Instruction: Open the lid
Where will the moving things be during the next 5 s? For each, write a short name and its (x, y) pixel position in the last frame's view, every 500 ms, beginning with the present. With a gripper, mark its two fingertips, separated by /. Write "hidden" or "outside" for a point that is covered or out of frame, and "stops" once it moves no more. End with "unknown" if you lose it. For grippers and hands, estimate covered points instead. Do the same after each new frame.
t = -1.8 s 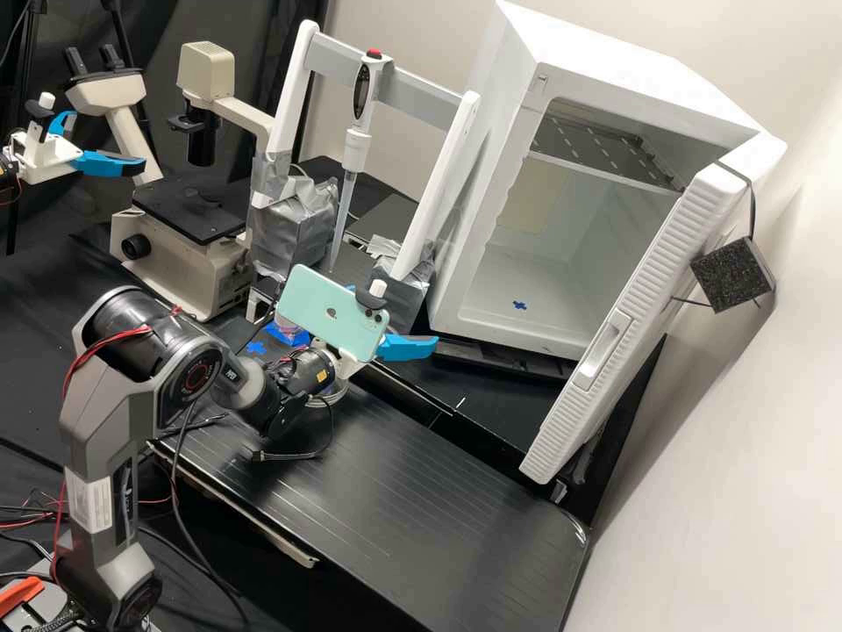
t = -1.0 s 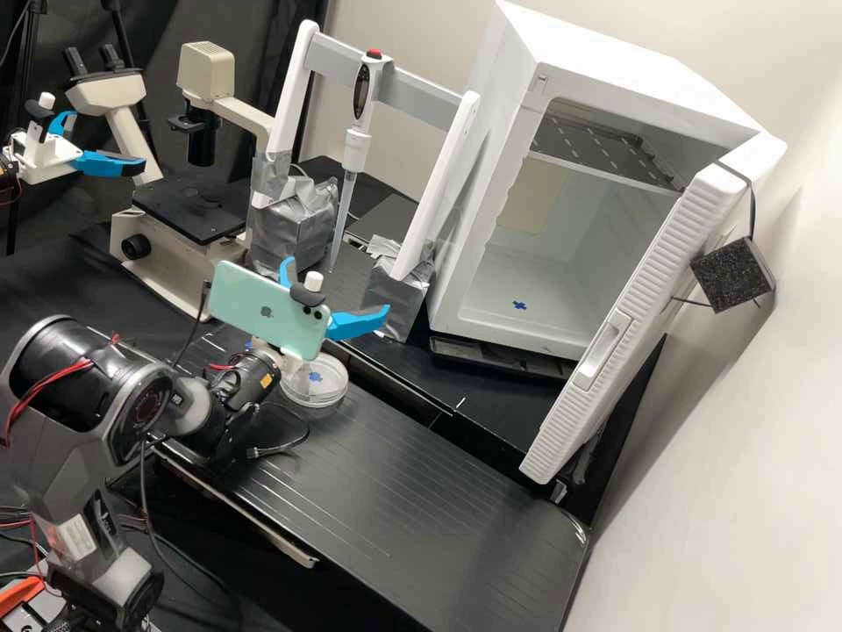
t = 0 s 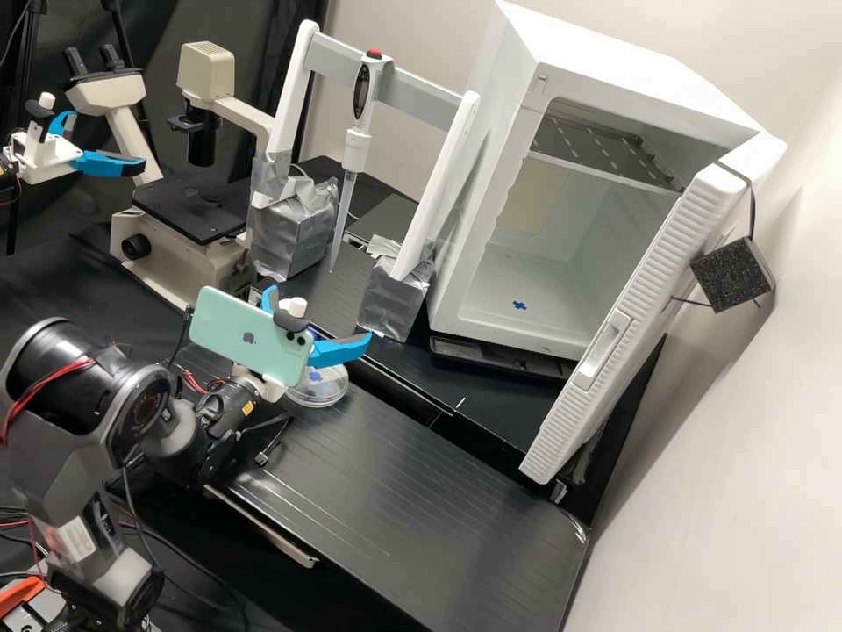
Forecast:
robot's right gripper: (365, 336)/(293, 299) (394, 376)/(323, 324) (353, 360)/(275, 322) (366, 397)/(291, 354) (361, 395)/(285, 356) (365, 397)/(290, 355) (352, 385)/(302, 358) (356, 386)/(307, 358) (358, 387)/(309, 359) (368, 391)/(320, 361) (361, 369)/(311, 340)

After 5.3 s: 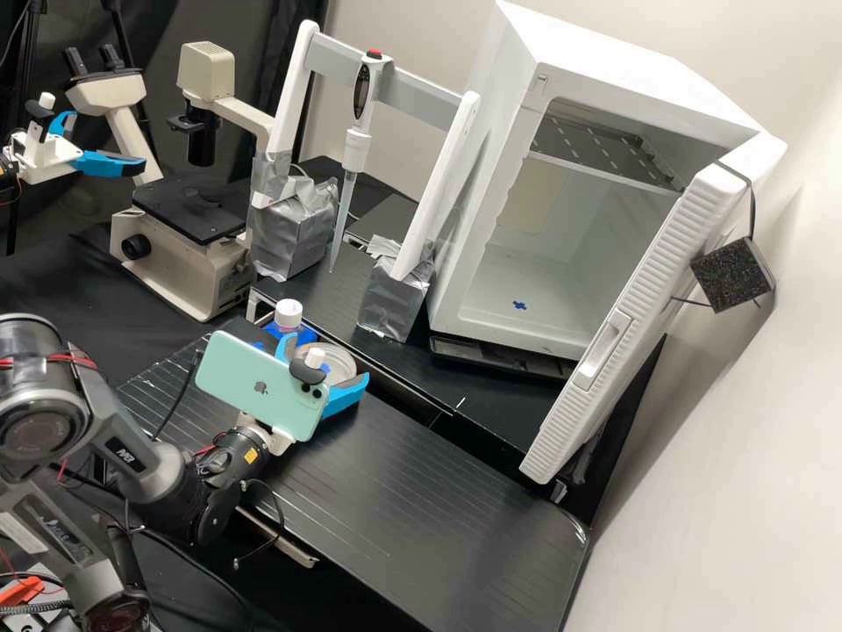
clear petri dish lid: (322, 369) (329, 377) (328, 374) (327, 373) (325, 373) (326, 372) (328, 371) (338, 373) (369, 399) (394, 432) (395, 434)
robot's right gripper: (364, 379)/(316, 350) (370, 390)/(324, 359) (376, 397)/(305, 352) (378, 398)/(307, 353) (366, 385)/(318, 357) (363, 382)/(315, 353) (365, 384)/(318, 355) (369, 379)/(320, 348) (421, 426)/(380, 380) (427, 461)/(391, 412) (433, 473)/(377, 401)

